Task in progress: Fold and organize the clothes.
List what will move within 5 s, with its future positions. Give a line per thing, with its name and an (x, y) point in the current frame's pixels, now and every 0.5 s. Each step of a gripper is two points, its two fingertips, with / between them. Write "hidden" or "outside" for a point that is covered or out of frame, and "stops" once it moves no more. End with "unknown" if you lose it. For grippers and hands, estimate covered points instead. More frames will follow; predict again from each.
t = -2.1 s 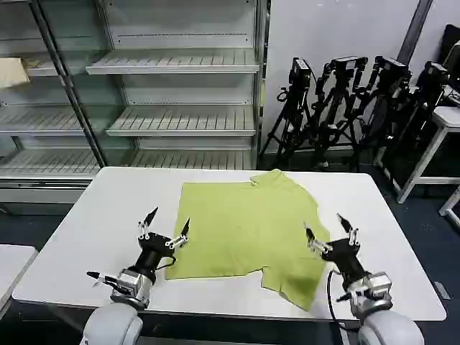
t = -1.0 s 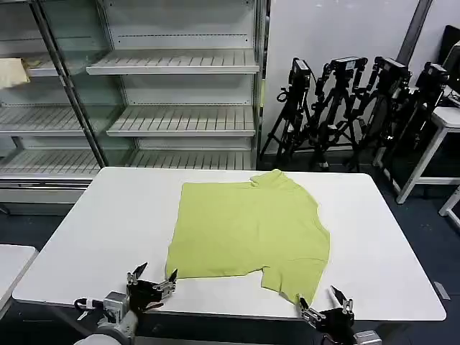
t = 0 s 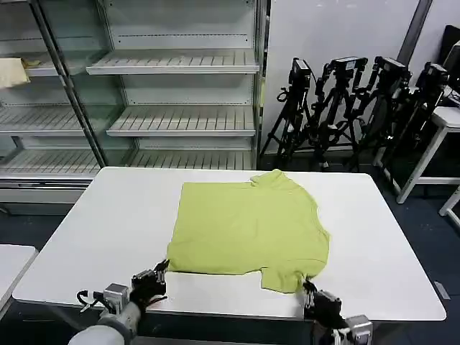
lime green T-shirt: (251, 230) (249, 223) (248, 216) (248, 213) (249, 213) (248, 214) (247, 225) (244, 242) (243, 251) stops
robot's left gripper: (167, 249)/(168, 249) (172, 219)/(172, 219) (171, 212)/(180, 212) (157, 217)/(181, 217) (173, 235)/(173, 235) (176, 241)/(176, 241) (170, 253)/(170, 253) (144, 269)/(170, 274) (143, 239)/(171, 244) (167, 205)/(190, 209) (167, 197)/(188, 201)
robot's right gripper: (300, 257)/(300, 257) (299, 223)/(299, 223) (285, 213)/(302, 210) (294, 222)/(318, 218) (315, 236)/(315, 236) (315, 242)/(315, 242) (317, 259)/(317, 259) (304, 290)/(332, 284) (301, 252)/(328, 247) (278, 193)/(301, 190) (274, 192)/(295, 190)

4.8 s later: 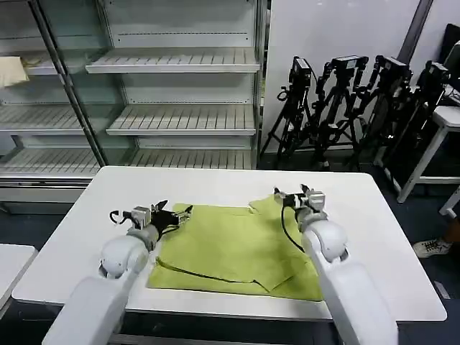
lime green T-shirt: (243, 251) (243, 251) (242, 251) (242, 251) (240, 254) (239, 258) (238, 262) stops
robot's left gripper: (169, 196)/(190, 200) (169, 199)/(187, 202) (182, 203)/(182, 203) (183, 203)/(183, 203) (176, 203)/(176, 203) (170, 220)/(170, 220) (172, 229)/(172, 229) (157, 231)/(180, 237) (150, 231)/(176, 236) (152, 243)/(177, 242) (151, 251)/(176, 249)
robot's right gripper: (273, 188)/(294, 185) (274, 193)/(294, 191) (280, 195)/(280, 195) (279, 196)/(279, 196) (285, 196)/(285, 196) (290, 216)/(290, 216) (299, 227)/(299, 227) (299, 231)/(300, 231) (297, 233)/(322, 228) (302, 241)/(328, 236) (301, 245)/(327, 239)

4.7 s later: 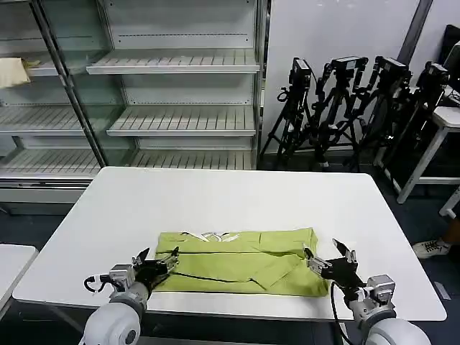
lime green T-shirt: (238, 262) (238, 262) (237, 262) (213, 260) (182, 255) (186, 252) (192, 253) (195, 256) stops
robot's left gripper: (151, 245)/(176, 244) (164, 251)/(164, 251) (170, 253)/(170, 253) (148, 246)/(148, 246) (92, 216)/(92, 216) (159, 217)/(160, 217) (195, 218)/(216, 226) (204, 208)/(231, 218) (156, 221)/(183, 225) (163, 242)/(164, 242) (170, 248)/(170, 248)
robot's right gripper: (302, 243)/(328, 238) (301, 247)/(326, 241) (300, 250)/(326, 245) (296, 248)/(322, 242) (295, 246)/(321, 240) (305, 246)/(331, 241) (309, 248)/(336, 243) (307, 247)/(334, 242) stops

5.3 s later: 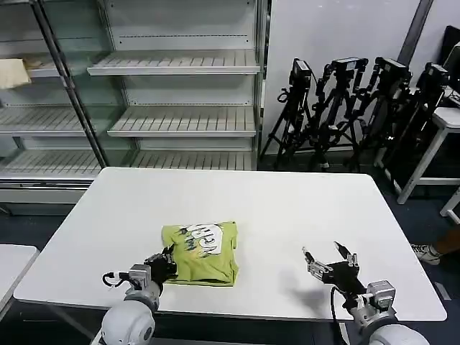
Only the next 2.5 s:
lime green T-shirt: (199, 254) (126, 242) (121, 232) (186, 240) (230, 235) (246, 241)
robot's left gripper: (173, 247)/(173, 247) (99, 224)/(100, 224) (109, 211)/(109, 211) (219, 231)/(220, 232) (244, 211)/(271, 220) (215, 191)/(242, 196)
robot's right gripper: (303, 245)/(330, 239) (299, 242)/(325, 236) (300, 247)/(326, 241) (308, 240)/(335, 234) (318, 214)/(346, 208) (324, 198)/(352, 193)

